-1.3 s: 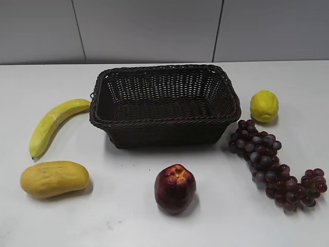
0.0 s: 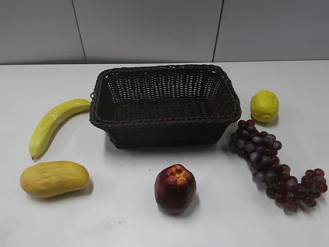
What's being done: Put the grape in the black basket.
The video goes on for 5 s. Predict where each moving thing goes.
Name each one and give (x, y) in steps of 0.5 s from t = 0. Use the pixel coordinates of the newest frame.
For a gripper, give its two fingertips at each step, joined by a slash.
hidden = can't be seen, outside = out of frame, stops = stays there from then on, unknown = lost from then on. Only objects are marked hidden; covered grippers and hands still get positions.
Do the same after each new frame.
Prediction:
purple grape bunch: (275, 167) (276, 166) (277, 166) (278, 166) (256, 106) (234, 44) (190, 79) (188, 99) (192, 102) stops
robot's right gripper: outside (295, 156)/(328, 147) (249, 175)/(278, 164) (257, 175)/(268, 171) (279, 76)/(281, 75) outside (160, 56)/(161, 55) (155, 79)/(173, 71) (234, 22)/(257, 18) (306, 37)/outside outside

